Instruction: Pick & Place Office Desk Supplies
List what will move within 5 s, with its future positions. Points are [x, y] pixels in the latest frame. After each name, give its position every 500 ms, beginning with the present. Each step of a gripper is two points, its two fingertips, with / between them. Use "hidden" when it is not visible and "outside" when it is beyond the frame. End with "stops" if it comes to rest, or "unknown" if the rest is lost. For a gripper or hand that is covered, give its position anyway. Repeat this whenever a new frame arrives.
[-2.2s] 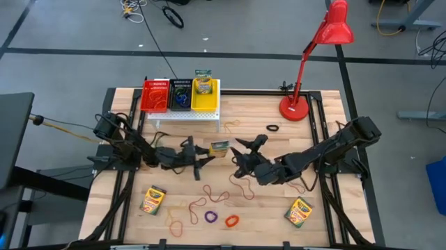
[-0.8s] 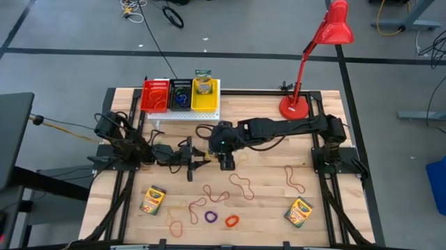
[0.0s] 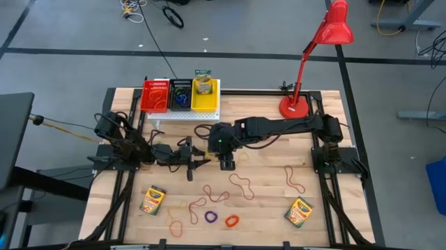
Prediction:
yellow crayon box: [215, 153] [215, 142] [209, 88] [207, 87] [208, 89] stops
robot's left gripper: [211, 154]/[211, 160] [204, 146]/[205, 155] [198, 143]/[199, 154] [203, 146]/[204, 156] [203, 146]/[204, 156] [203, 147]/[204, 156] [203, 147]/[204, 156] [203, 147]/[204, 156] [199, 137]/[199, 138] [201, 105]/[201, 105] [213, 97]/[213, 97]
robot's right gripper: [217, 156]/[216, 148] [219, 141]/[220, 135] [215, 90]/[216, 85] [214, 89]/[214, 84] [211, 91]/[212, 86] [210, 91]/[210, 85] [207, 88]/[207, 82] [208, 80]/[210, 71] [225, 92]/[225, 92] [241, 123]/[241, 123] [246, 136]/[246, 136]

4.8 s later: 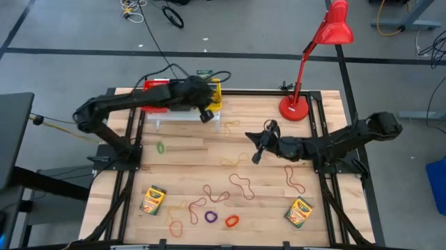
robot's left gripper: [212, 101]/[212, 101] [210, 100]/[210, 100] [209, 97]/[209, 97] [208, 96]/[208, 96] [209, 97]/[209, 98] [213, 132]/[213, 132] [212, 152]/[212, 152] [218, 172]/[218, 174] [214, 191]/[212, 197] [214, 193]/[213, 197] [217, 182]/[217, 182]
robot's right gripper: [245, 134]/[246, 133] [246, 137]/[246, 137] [246, 137]/[246, 137] [246, 137]/[246, 137] [246, 137]/[246, 137] [245, 140]/[245, 140] [244, 147]/[244, 147] [245, 158]/[245, 158] stops

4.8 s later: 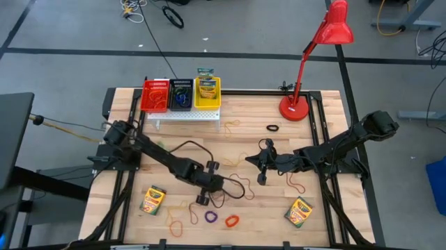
red rubber band: [215, 195] [214, 195] [214, 195] [214, 195] [213, 196] [212, 195] [211, 194] [197, 164] [181, 132] hidden [154, 94]
robot's left gripper: [218, 188]/[218, 188] [211, 165]/[211, 165] [200, 161]/[200, 163] [211, 192]/[210, 198] [212, 195]/[210, 201] [210, 197]/[208, 202] [210, 186]/[210, 187] [192, 149]/[192, 149] [162, 106]/[162, 106] [142, 81]/[142, 81] [145, 81]/[146, 81]

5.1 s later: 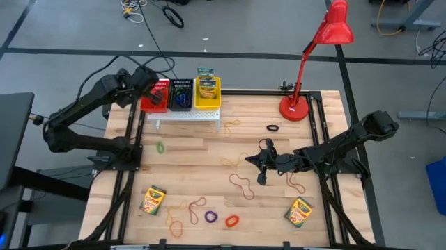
purple hair tie: [211, 217] [211, 217] [211, 217] [211, 217] [211, 217] [211, 217] [211, 217] [211, 217] [211, 217] hidden [193, 150]
robot's left gripper: [147, 83]/[147, 83] [146, 88]/[149, 90] [148, 92]/[157, 97] [151, 87]/[160, 92] [143, 79]/[154, 83] [171, 98]/[175, 104] [206, 164]/[206, 166] [211, 200]/[211, 204] [209, 207]/[209, 215] [208, 206]/[208, 211] [198, 162]/[199, 163]

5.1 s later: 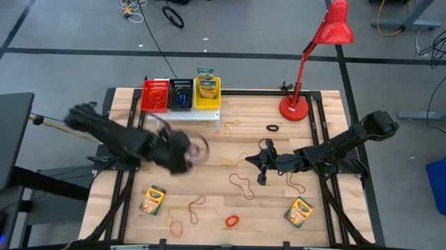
purple hair tie: [193, 150] hidden hidden hidden [180, 92] stops
robot's left gripper: [191, 146]/[191, 146] [172, 92]/[173, 93] [175, 85]/[177, 87] [179, 90]/[185, 96] [208, 142]/[208, 147] [210, 159]/[210, 164] [216, 162]/[216, 167] [223, 183]/[222, 184] [201, 201]/[201, 205] [192, 200]/[194, 206] [191, 202]/[193, 205]
robot's right gripper: [246, 159]/[246, 159] [246, 159]/[246, 159] [246, 159]/[246, 159] [246, 159]/[246, 159] [245, 159]/[246, 159] [244, 158]/[244, 157] [244, 165]/[244, 165] [243, 180]/[243, 180] [243, 175]/[243, 175] stops

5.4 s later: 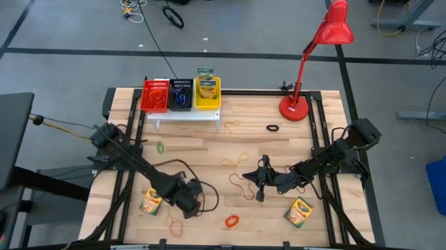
red rubber band: [198, 202] [197, 183] [199, 180] [198, 188] [197, 192] [198, 192] [181, 151] [165, 116] [153, 91] [155, 92] [156, 93]
robot's left gripper: [193, 196]/[193, 196] [200, 176]/[200, 176] [199, 179]/[200, 180] [195, 182]/[195, 189] [196, 179]/[195, 188] [194, 185]/[194, 185] [184, 147]/[184, 147] [152, 103]/[152, 103] [150, 92]/[151, 92] [149, 92]/[153, 95] [148, 94]/[155, 99]

